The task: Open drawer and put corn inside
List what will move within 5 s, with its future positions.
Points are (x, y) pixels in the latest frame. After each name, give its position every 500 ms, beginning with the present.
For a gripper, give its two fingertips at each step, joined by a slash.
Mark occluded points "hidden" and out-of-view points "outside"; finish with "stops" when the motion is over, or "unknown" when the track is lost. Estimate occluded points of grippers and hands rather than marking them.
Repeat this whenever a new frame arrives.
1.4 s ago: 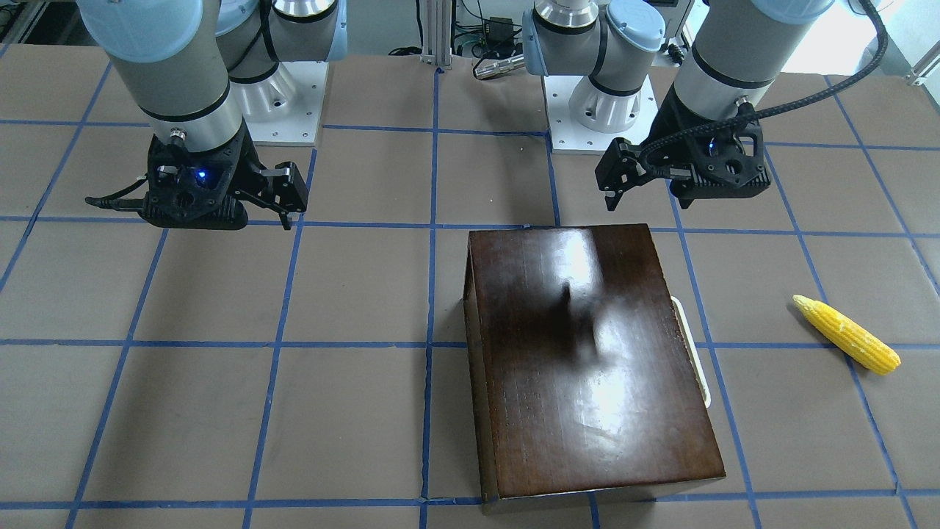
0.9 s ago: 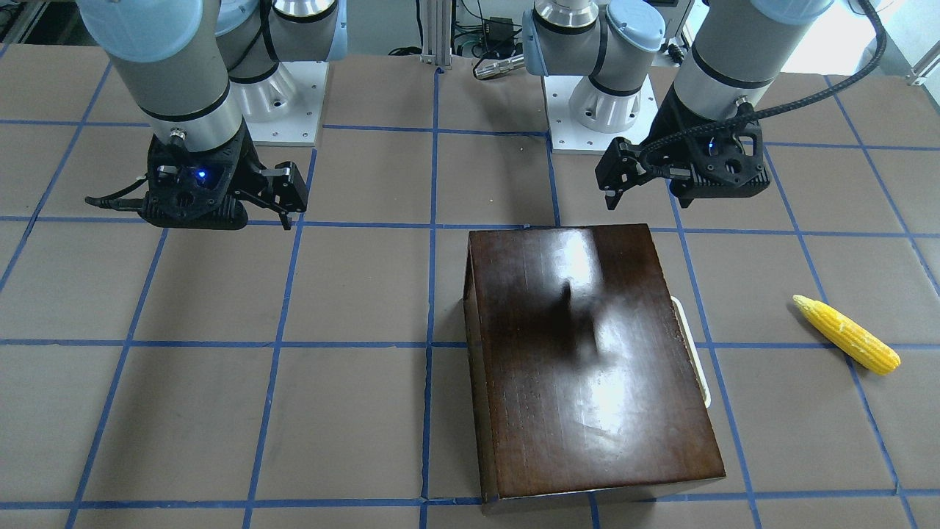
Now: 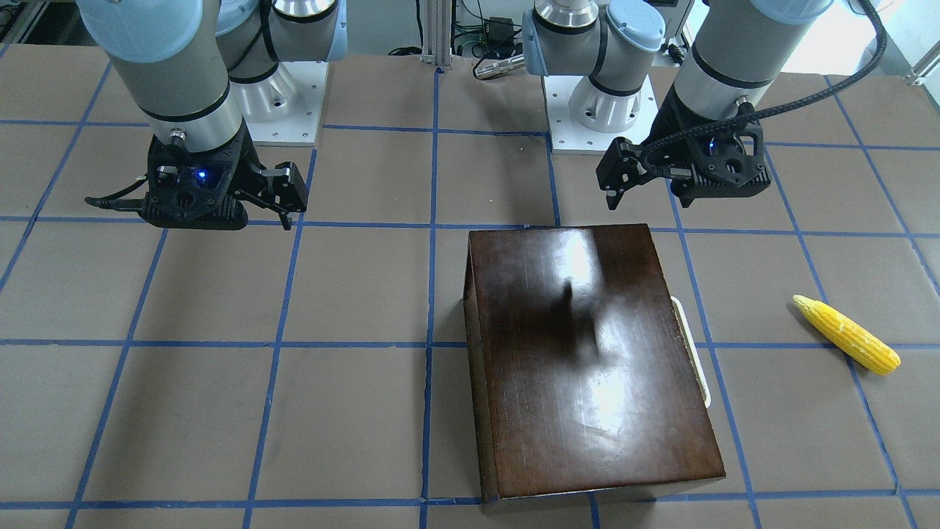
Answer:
robot's left gripper: (677, 204)/(611, 206) (678, 206)/(612, 209) (685, 210)/(619, 213) (744, 211)/(678, 220) (814, 231)/(749, 240) (832, 286)/(769, 289) (794, 336)/(738, 333) (771, 357)/(718, 352) (754, 364)/(704, 358) (741, 369)/(693, 362) (731, 366)/(684, 360)

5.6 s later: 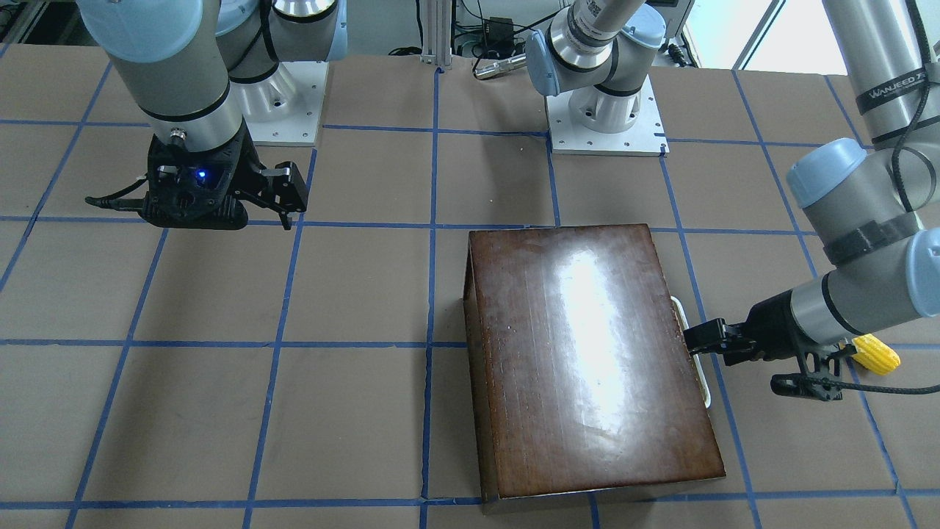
wooden drawer with white handle: (593, 356) (594, 356) (596, 356) (600, 356) (609, 355) (617, 354) (624, 354) (629, 354) (634, 354) (646, 353) (658, 353)
robot's left gripper: (720, 360)/(675, 354) (718, 358)/(673, 351) (724, 359)/(679, 351) (728, 360)/(682, 350) (736, 360)/(689, 349) (750, 360)/(702, 349) (759, 360)/(712, 348) (768, 362)/(721, 350) (773, 365)/(725, 352) (783, 364)/(735, 349) (792, 362)/(744, 347)

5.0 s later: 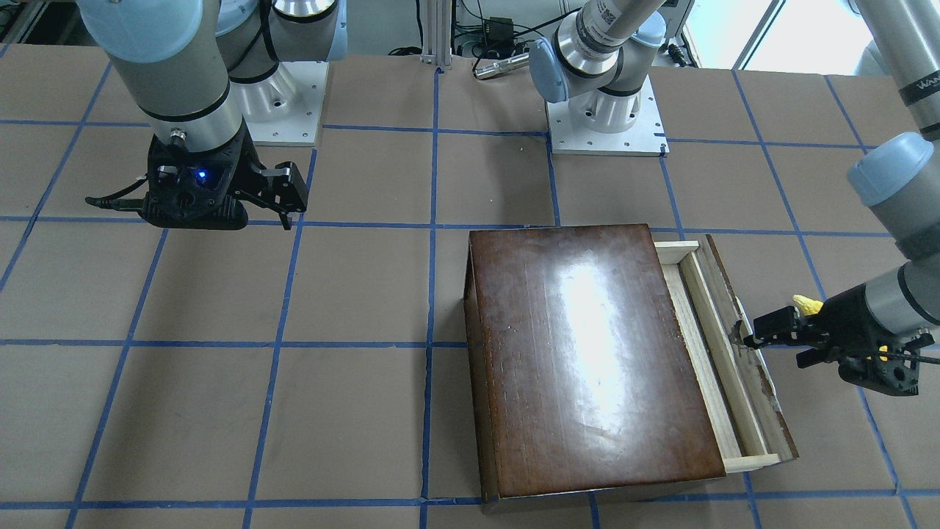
wooden drawer with white handle: (658, 353) (665, 352) (674, 351) (683, 351) stops
robot's left gripper: (792, 362)/(744, 347) (798, 362)/(749, 347) (810, 363)/(761, 346) (824, 363)/(773, 346) (839, 358)/(787, 341) (874, 340)/(821, 334) (909, 317)/(865, 323) (911, 306)/(873, 325) (892, 309)/(860, 336) (869, 313)/(841, 342) (869, 309)/(846, 340)

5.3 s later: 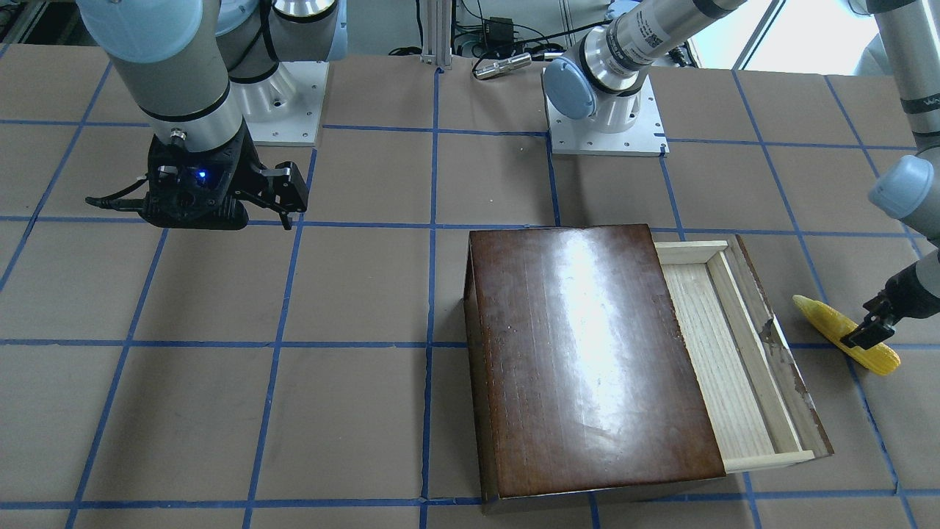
yellow corn cob: (848, 334) (848, 334) (866, 335) (883, 336) (876, 329) (870, 322) (830, 323) (766, 331) (746, 341) (737, 347) (731, 350)
robot's left gripper: (866, 312)/(845, 344) (855, 321)/(839, 352) (851, 334)/(844, 347) (889, 338)/(882, 346) (926, 327)/(916, 334) (902, 320)/(888, 325) (812, 328)/(796, 331) (757, 337)/(741, 338) (743, 347)/(728, 349) (744, 356)/(727, 357) (768, 348)/(710, 351)

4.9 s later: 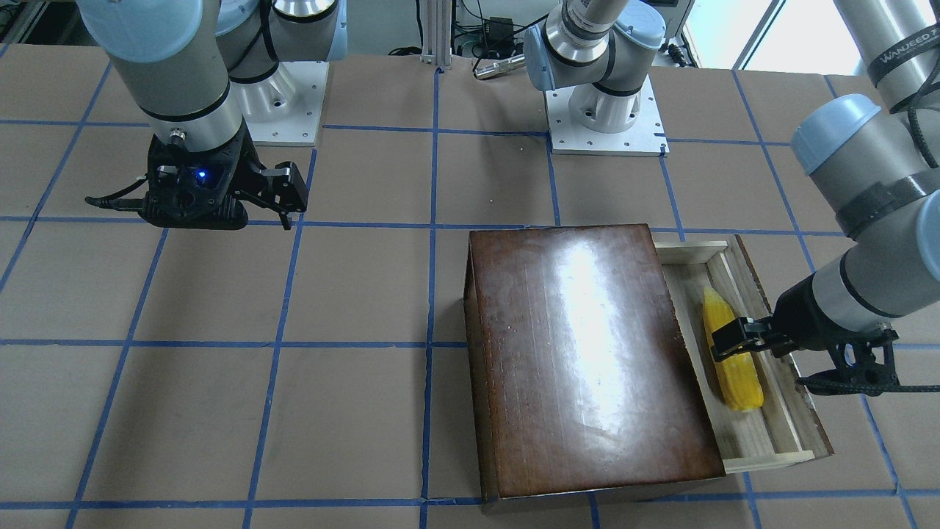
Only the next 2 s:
robot's left gripper: (762, 353)/(716, 356) (761, 336)/(699, 337) (763, 303)/(697, 305) (722, 258)/(655, 263) (678, 249)/(613, 254)

